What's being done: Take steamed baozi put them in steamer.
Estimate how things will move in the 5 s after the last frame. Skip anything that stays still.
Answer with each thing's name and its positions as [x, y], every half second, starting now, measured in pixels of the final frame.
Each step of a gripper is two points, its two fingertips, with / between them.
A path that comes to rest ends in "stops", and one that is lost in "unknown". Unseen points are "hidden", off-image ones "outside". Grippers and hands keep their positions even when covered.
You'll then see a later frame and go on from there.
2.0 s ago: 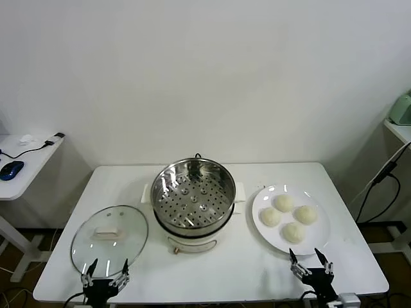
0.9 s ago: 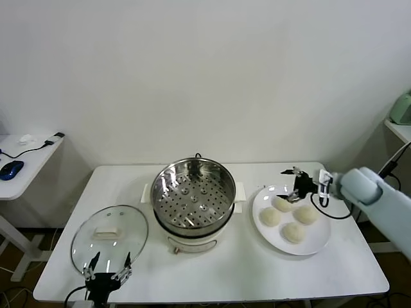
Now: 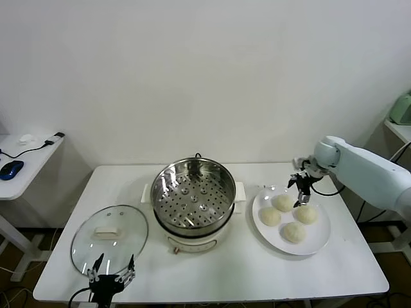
white baozi: [284, 203] [284, 203] [282, 201] [244, 173] [207, 169] [199, 176] [193, 180] stops
robot's left gripper: [103, 254]/[133, 254] [104, 255]/[133, 255] [105, 255]/[134, 255] [110, 252]/[139, 253] [113, 250]/[142, 252] stops
robot's right gripper: [288, 190]/[293, 210] [285, 193]/[288, 211] [282, 189]/[285, 203] [243, 144]/[252, 158] [199, 167]/[215, 174] [190, 173]/[206, 178] [184, 176]/[205, 182] [209, 149]/[231, 161] [271, 172]/[283, 193] [274, 202]/[281, 223] [272, 205]/[275, 224]

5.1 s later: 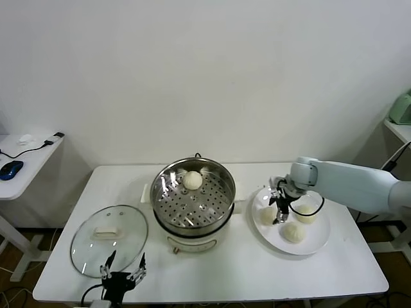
white baozi: [270, 216] [273, 205] [242, 169] [193, 178] [176, 191] [172, 197] stops
robot's left gripper: [116, 251]/[144, 252] [118, 249]/[146, 251] [121, 245]/[149, 248] [122, 243]/[150, 245] [123, 243]/[151, 245] [123, 243]/[151, 245] [125, 242]/[153, 244] [121, 241]/[150, 243] [121, 243]/[150, 244] stops
robot's right gripper: [271, 206]/[274, 223] [275, 195]/[278, 210] [237, 154]/[239, 171] [187, 175]/[188, 193] [175, 187]/[176, 203] [174, 184]/[176, 207] [220, 163]/[226, 186] [292, 195]/[299, 219] [299, 216]/[305, 240] [295, 219]/[299, 242] [293, 222]/[297, 240]

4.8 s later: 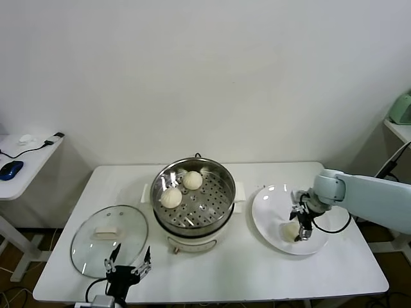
white baozi: [293, 232] [292, 221] [262, 219] [231, 217] [201, 215] [197, 216] stops
robot's right gripper: [292, 221]/[297, 241] [290, 206]/[295, 223] [240, 155]/[253, 171] [200, 201]/[221, 207] [190, 215]/[210, 216] [183, 218]/[204, 218] [186, 202]/[213, 205] [243, 155]/[266, 170] [300, 178]/[311, 199] [308, 198]/[316, 218] [305, 204]/[312, 224]

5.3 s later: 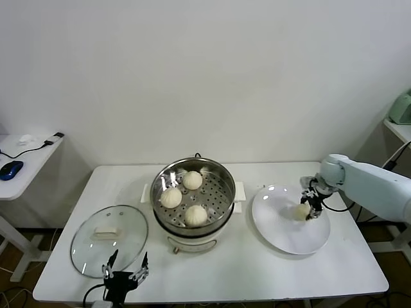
white baozi: [304, 212] [292, 182] [238, 169] [214, 182] [214, 192] [215, 195] stops
robot's left gripper: [118, 250]/[146, 251] [122, 247]/[150, 249] [126, 244]/[154, 247] [124, 244]/[152, 247] [124, 244]/[152, 246] [124, 243]/[152, 246] [122, 240]/[150, 242] [112, 228]/[142, 229] [107, 222]/[136, 224] [95, 220]/[126, 225] [82, 225]/[104, 235]
robot's right gripper: [303, 205]/[308, 220] [288, 173]/[293, 188] [230, 157]/[234, 174] [213, 176]/[217, 193] [215, 186]/[218, 203] [213, 182]/[218, 204] [196, 154]/[195, 176] [242, 111]/[226, 128] [299, 144]/[276, 152] [316, 205]/[293, 207] [310, 224]/[287, 225]

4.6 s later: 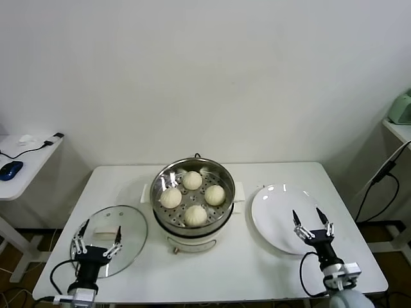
glass lid with white handle: [109, 241] [109, 241] [109, 241] [109, 240] [108, 238] [98, 229] [88, 221] [124, 210] [161, 199] [190, 190] [191, 191]
robot's left gripper: [90, 220]/[121, 225] [85, 227]/[103, 237] [94, 226]/[105, 237] [96, 220]/[105, 232] [101, 220]/[105, 227] [102, 224]/[102, 225] [79, 208]/[81, 209] [90, 180]/[91, 181] [146, 172]/[147, 174] [184, 170]/[184, 172] [191, 172]/[191, 174]
robot's right gripper: [316, 210]/[292, 212] [309, 227]/[285, 227] [308, 234]/[284, 234] [309, 236]/[285, 238] [307, 238]/[282, 239] [307, 237]/[282, 239] [308, 237]/[283, 240] [308, 235]/[282, 238] [307, 234]/[281, 237] [310, 236]/[285, 238] [313, 235]/[287, 237]

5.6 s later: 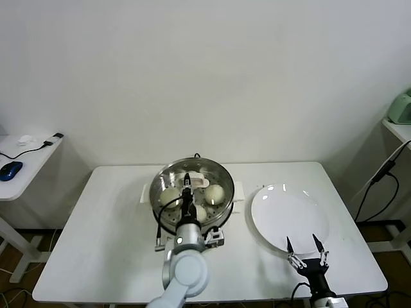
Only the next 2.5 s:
robot's left gripper: [186, 174]/[186, 175] [187, 173]/[189, 182] [179, 169]/[188, 187] [127, 173]/[153, 186] [100, 198]/[129, 202] [108, 219]/[134, 221]

